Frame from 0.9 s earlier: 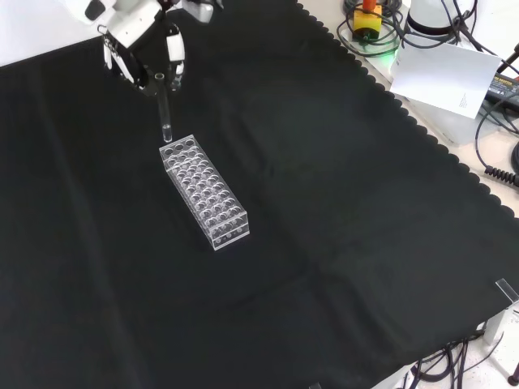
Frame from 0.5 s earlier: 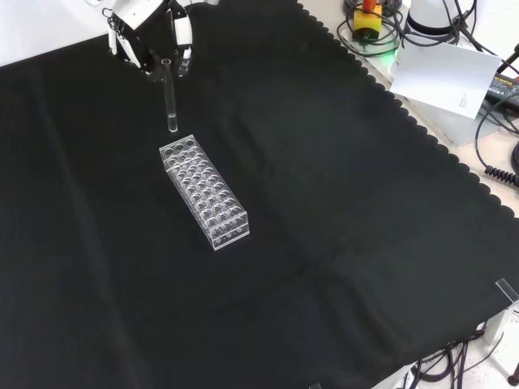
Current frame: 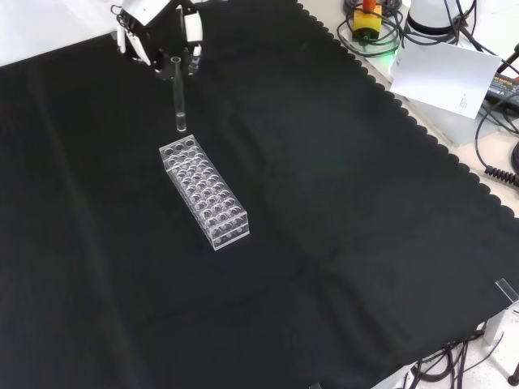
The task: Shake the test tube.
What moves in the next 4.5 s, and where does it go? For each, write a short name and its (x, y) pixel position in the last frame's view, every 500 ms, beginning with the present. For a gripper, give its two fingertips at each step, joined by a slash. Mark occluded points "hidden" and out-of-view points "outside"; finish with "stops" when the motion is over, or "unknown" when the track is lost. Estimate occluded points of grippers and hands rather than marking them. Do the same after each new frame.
clear glass test tube: (178, 94) (180, 92) (182, 91) (169, 62) (157, 42) (170, 77) (171, 96) (171, 114) (161, 105) (156, 87)
black and white robot gripper: (170, 75)/(183, 70) (172, 74)/(185, 69) (174, 73)/(187, 68) (160, 45)/(174, 41) (149, 25)/(163, 22) (161, 59)/(174, 55) (162, 79)/(175, 74) (163, 98)/(176, 94) (152, 90)/(165, 85) (146, 73)/(159, 69)

